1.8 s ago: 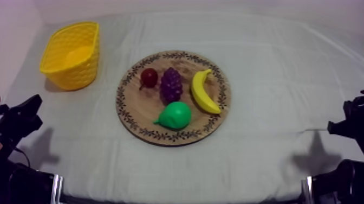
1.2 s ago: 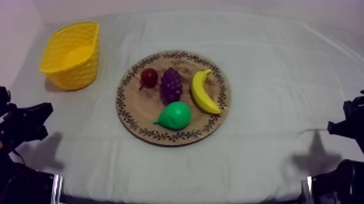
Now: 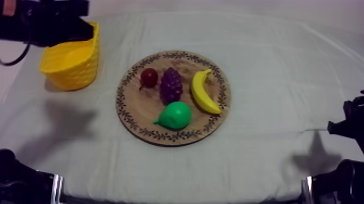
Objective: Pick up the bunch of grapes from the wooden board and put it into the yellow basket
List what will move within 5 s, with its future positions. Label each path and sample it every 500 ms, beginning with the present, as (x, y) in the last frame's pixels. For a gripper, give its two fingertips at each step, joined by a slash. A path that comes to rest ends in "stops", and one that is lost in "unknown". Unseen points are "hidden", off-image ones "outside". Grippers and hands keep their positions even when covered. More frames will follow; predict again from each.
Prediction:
purple bunch of grapes: (171, 86) (171, 86) (171, 86) (171, 86) (171, 86) (171, 86) (171, 86) (171, 86) (161, 63) (151, 40) (134, 21)
robot's left gripper: (86, 40)/(87, 40) (135, 37)/(135, 37) (155, 45)/(156, 45) (149, 47)/(176, 50) (145, 58)/(188, 65) (146, 72)/(184, 78) (149, 80)/(186, 88) (155, 84)/(185, 91) (156, 82)/(178, 87) (154, 48)/(180, 54) (119, 18)/(143, 20)

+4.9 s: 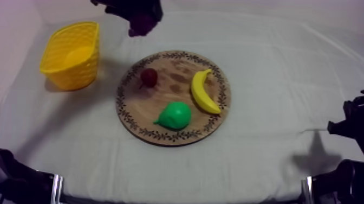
purple bunch of grapes: (143, 22) (98, 19) (52, 17) (61, 31) (71, 45) (79, 57) (81, 61) stops
robot's left gripper: (129, 21)/(154, 24) (74, 17)/(95, 16) (43, 21)/(62, 17) (54, 32)/(73, 28) (64, 49)/(82, 47) (58, 54)/(86, 51) (44, 43)/(75, 37) (38, 47)/(55, 45) (34, 61)/(40, 61) (28, 92)/(28, 92) (36, 104)/(36, 104)

